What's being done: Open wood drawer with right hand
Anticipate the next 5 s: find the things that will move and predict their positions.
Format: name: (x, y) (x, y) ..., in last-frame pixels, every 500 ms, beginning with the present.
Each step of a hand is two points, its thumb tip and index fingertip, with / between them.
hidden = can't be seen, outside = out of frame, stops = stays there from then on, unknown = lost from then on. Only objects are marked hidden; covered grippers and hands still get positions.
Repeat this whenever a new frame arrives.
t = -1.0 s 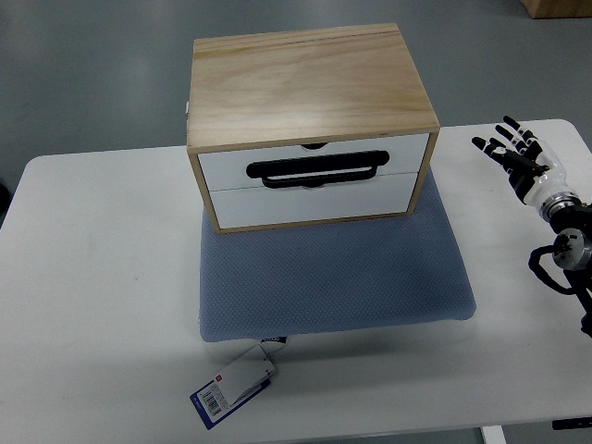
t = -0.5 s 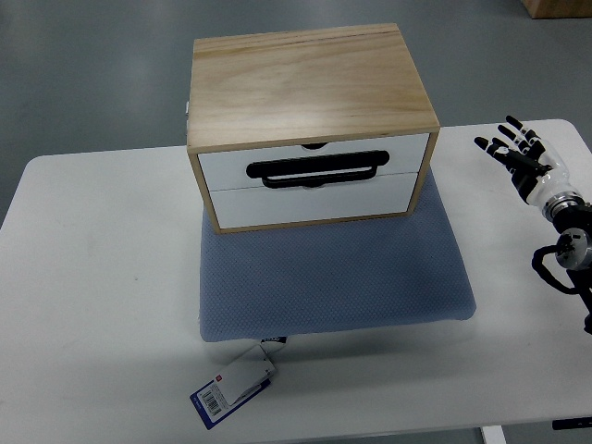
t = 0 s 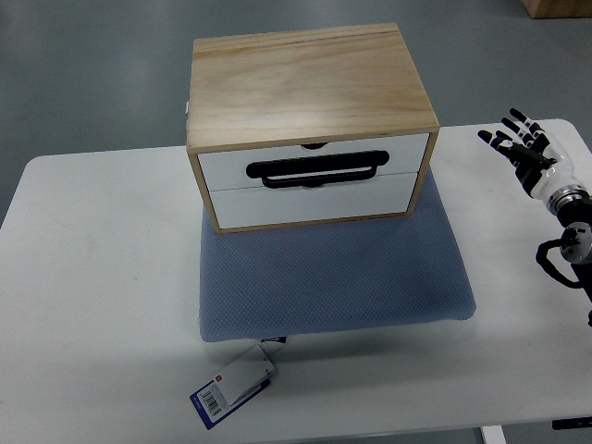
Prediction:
black and white robot hand: (500, 149)/(480, 133) (512, 144)/(492, 129) (542, 130)/(520, 115) outside outside (491, 40)/(484, 7) (397, 124)/(326, 53) (328, 187)/(258, 131) (317, 199)/(267, 146) (319, 214)/(280, 165) (335, 227)/(296, 176)

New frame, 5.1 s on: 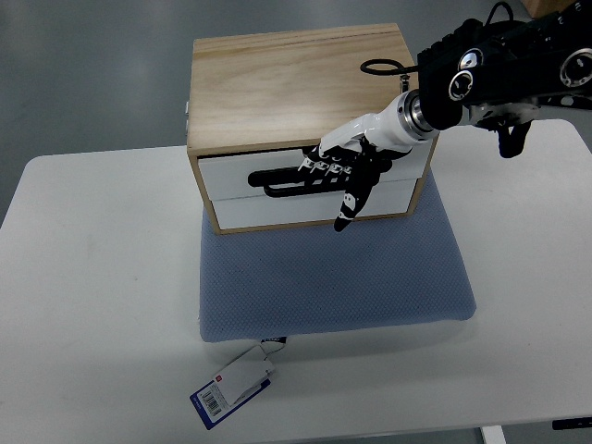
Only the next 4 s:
white-fronted wooden drawer with black handle: (315, 169) (319, 183) (321, 188) stops
black and white robot hand: (338, 229)/(300, 179) (354, 251)/(302, 208) (359, 260)/(302, 220) (364, 239)/(302, 199) (383, 155)/(317, 103) outside outside (553, 55)/(527, 40) (513, 109)/(490, 93)

